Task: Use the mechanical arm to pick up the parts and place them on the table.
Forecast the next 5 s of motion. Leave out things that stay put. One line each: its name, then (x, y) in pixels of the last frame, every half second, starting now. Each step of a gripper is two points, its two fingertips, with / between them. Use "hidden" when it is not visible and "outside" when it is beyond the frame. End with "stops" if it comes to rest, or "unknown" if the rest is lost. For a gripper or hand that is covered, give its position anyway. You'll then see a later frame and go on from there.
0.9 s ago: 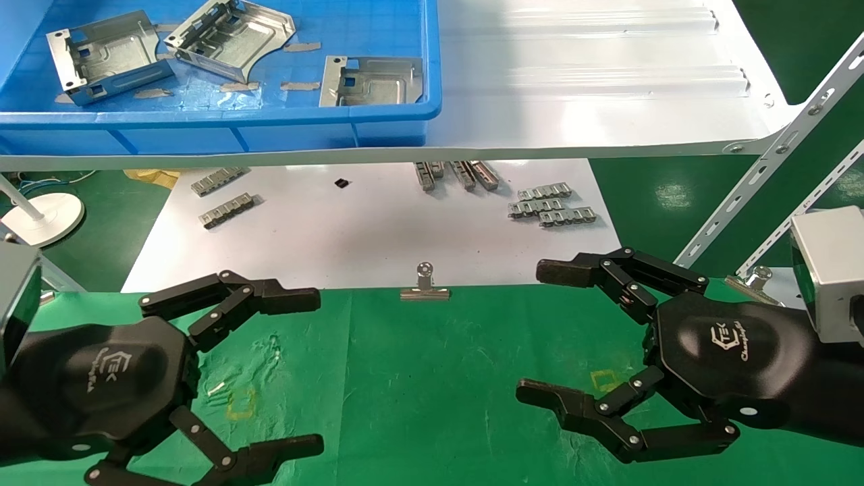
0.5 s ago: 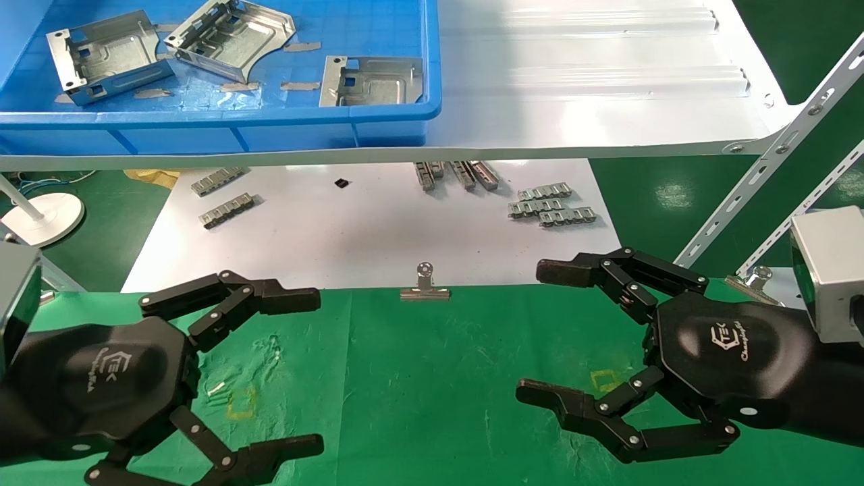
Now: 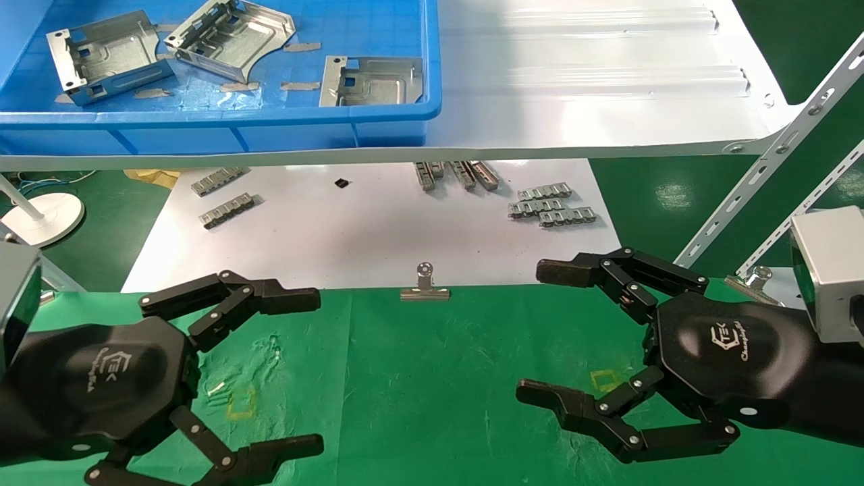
silver sheet-metal bracket: (231, 38) (231, 38) (231, 38) (231, 38) (231, 38) (231, 38) (231, 38) (231, 33) (230, 24) (230, 15) (276, 58)
robot's left gripper: (317, 430)/(316, 311) (317, 430)/(316, 311) (317, 430)/(316, 311) (317, 430)/(316, 311) (316, 350)/(305, 249) (292, 58)/(247, 13) (243, 28)/outside (242, 32)/(194, 7) (222, 29)/(191, 14) (210, 3)/outside (262, 14)/(256, 5)
robot's right gripper: (567, 375)/(574, 283) (567, 375)/(574, 283) (564, 371)/(571, 285) (554, 353)/(560, 296) (549, 333)/(552, 311) stops

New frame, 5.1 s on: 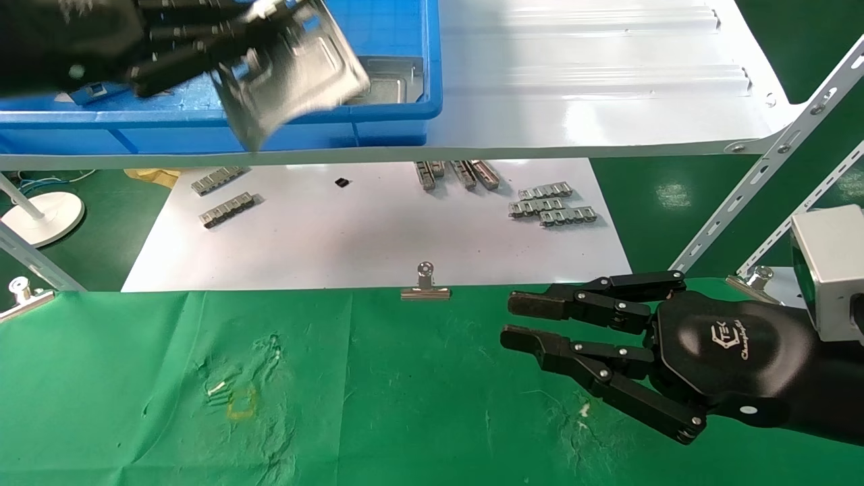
silver sheet-metal bracket: (288, 69) (273, 354) (235, 410) (241, 403) (246, 395) stops
robot's left gripper: (267, 50)/(262, 39) (275, 301)/(274, 289) (245, 364)/(246, 354) (241, 352)/(242, 339) (238, 328)/(234, 295) (242, 336)/(234, 281) (268, 335)/(257, 269) (291, 340)/(279, 266) (308, 369)/(299, 279) (317, 433)/(316, 313) (318, 438)/(317, 316)
robot's right gripper: (549, 329)/(551, 314) (553, 349)/(558, 298) (562, 368)/(569, 286) (567, 375)/(574, 283) stops

